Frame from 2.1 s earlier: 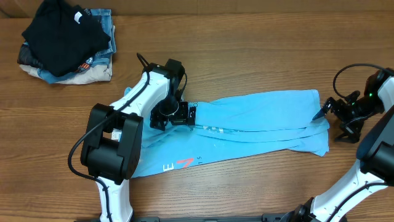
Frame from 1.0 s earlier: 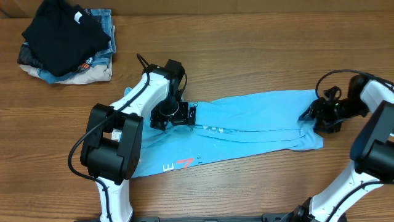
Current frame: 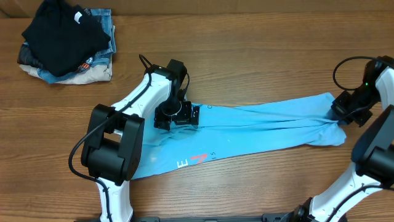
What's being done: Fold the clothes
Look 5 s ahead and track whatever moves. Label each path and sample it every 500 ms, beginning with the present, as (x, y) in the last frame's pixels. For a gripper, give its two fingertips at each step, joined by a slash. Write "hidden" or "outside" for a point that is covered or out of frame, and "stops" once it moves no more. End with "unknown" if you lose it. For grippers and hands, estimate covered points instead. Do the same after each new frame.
light blue t-shirt: (228, 129) (225, 130) (221, 131) (217, 131) stops
robot's left gripper: (170, 129)/(196, 126) (170, 112)/(199, 110) (167, 112)/(195, 110) (154, 117)/(182, 111) stops
robot's right gripper: (335, 123)/(335, 123) (344, 123)/(344, 123) (328, 112)/(328, 113) (297, 116)/(297, 116) (275, 131)/(276, 131) (250, 136)/(268, 139) (269, 112)/(299, 123) (275, 117)/(296, 126) (276, 125)/(279, 127) (264, 118)/(264, 119) (245, 105)/(256, 111)

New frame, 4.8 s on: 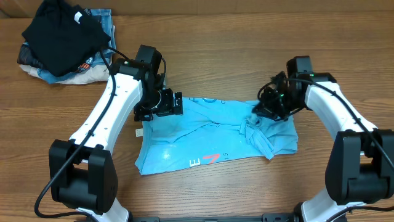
robot's right gripper: (252, 111)/(254, 112) (250, 110)/(263, 118) (264, 111)/(272, 114) (261, 116)/(263, 117) (241, 118)/(242, 118) (258, 117)/(271, 122) (259, 136)/(285, 143) (256, 146)/(267, 149) (253, 156)/(253, 156) (240, 150)/(247, 152) (251, 141)/(261, 143)

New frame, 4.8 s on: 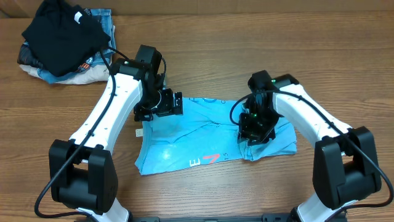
robot's right gripper: (239, 143)/(249, 145) (268, 140)/(277, 143) (261, 152)/(273, 158) (252, 149)/(267, 157) (251, 145)/(257, 149) (249, 135)/(254, 138) (243, 130)/(252, 135) (240, 122)/(246, 126) (256, 106)/(262, 108) (245, 116)/(248, 118) (238, 112)/(238, 112)

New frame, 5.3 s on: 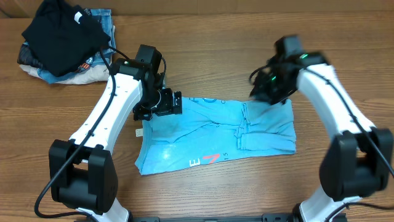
light blue t-shirt: (214, 131) (214, 131) (214, 131) (214, 131) (214, 131) (214, 131) (214, 131) (213, 131) (215, 131) (231, 128) (228, 128)
robot's right gripper: (254, 92)/(261, 96) (319, 86)/(348, 107) (321, 96)/(346, 116) (293, 112)/(312, 129) (286, 115)/(304, 129) (283, 117)/(301, 129) (278, 121)/(294, 133) (274, 129)/(282, 134) (282, 130)/(283, 131) (303, 121)/(304, 122) (287, 115)/(288, 115)

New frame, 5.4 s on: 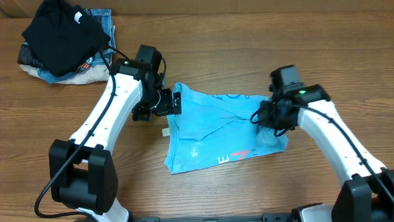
robot's left gripper: (151, 118)/(179, 113) (151, 118)/(179, 113) (150, 119)/(179, 113) (150, 118)/(179, 113) (150, 119)/(179, 114) (151, 118)/(179, 112) (151, 117)/(180, 112) (152, 117)/(181, 112) (153, 117)/(181, 112) (157, 129)/(184, 123) (159, 132)/(183, 124)
robot's right gripper: (263, 123)/(264, 123) (239, 133)/(244, 133) (241, 119)/(252, 121) (232, 119)/(232, 119) (236, 117)/(236, 117) (258, 115)/(258, 116) (247, 136)/(249, 137) (246, 156)/(246, 156) (241, 119)/(260, 129) (242, 113)/(267, 124) (242, 113)/(267, 124)

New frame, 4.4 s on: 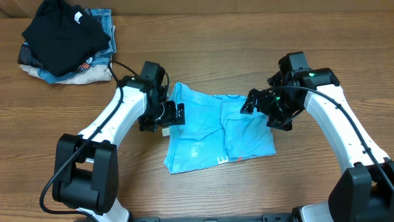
light blue t-shirt: (218, 128) (218, 128) (218, 128) (219, 131) (213, 133) (197, 134) (181, 135) (186, 141) (198, 145) (201, 144) (201, 143)
robot's left gripper: (157, 128)/(184, 123) (157, 132)/(181, 124) (172, 133)/(194, 122) (192, 137)/(193, 137) (170, 146)/(171, 146) (135, 125)/(135, 125) (161, 124)/(161, 124) (181, 130)/(182, 130) (198, 138)/(200, 138) (218, 153)/(231, 156) (206, 142)/(226, 146)
robot's right gripper: (242, 113)/(267, 124) (242, 113)/(267, 124) (242, 113)/(267, 124) (242, 113)/(267, 124) (244, 115)/(270, 125) (244, 112)/(270, 122) (246, 112)/(272, 121) (246, 112)/(273, 122) (251, 105)/(277, 116) (285, 96)/(309, 113) (285, 95)/(309, 112)

